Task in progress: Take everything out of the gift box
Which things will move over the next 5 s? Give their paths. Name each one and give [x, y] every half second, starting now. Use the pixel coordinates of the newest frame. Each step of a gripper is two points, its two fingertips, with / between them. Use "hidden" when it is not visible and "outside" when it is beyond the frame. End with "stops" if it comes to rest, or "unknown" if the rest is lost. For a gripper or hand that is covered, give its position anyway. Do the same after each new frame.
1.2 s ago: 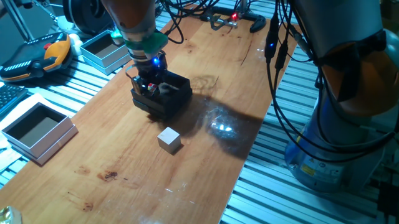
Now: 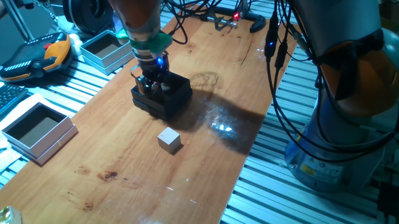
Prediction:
small Rubik's cube: [153, 93] [153, 92] [152, 91] [152, 91] [155, 98] [157, 105] [161, 113] [164, 123] stops
gripper: [150, 95]/[162, 81] [150, 96]/[161, 85] [150, 94]/[159, 83] [147, 91]/[159, 80] [147, 96]/[161, 85] [151, 106]/[166, 96] [155, 118]/[171, 108] [158, 128]/[174, 117] [158, 131]/[176, 120] [155, 129]/[178, 115] [151, 112]/[171, 97]

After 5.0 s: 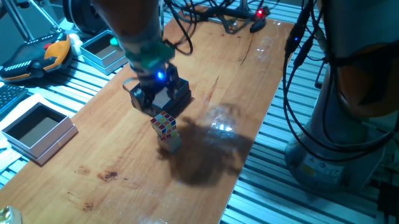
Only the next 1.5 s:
gripper: [152, 120]/[175, 104] [153, 98]/[166, 87] [162, 82]/[167, 77] [169, 72]/[169, 72]

